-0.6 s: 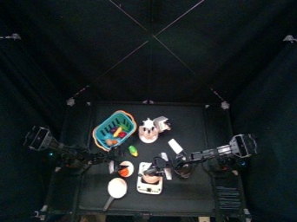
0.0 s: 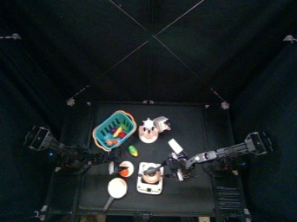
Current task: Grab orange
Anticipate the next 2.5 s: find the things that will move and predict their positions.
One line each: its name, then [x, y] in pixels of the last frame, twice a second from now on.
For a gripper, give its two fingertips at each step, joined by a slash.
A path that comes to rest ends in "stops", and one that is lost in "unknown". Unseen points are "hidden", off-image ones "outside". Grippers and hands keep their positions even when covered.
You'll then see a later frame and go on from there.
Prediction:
left gripper: [128, 167]/[128, 168] [130, 168]/[127, 173] [133, 167]/[127, 177] [136, 163]/[132, 177] [139, 164]/[135, 178] [143, 165]/[140, 179]
right gripper: [159, 167]/[163, 176] [163, 164]/[166, 173] [166, 161]/[168, 171] stops

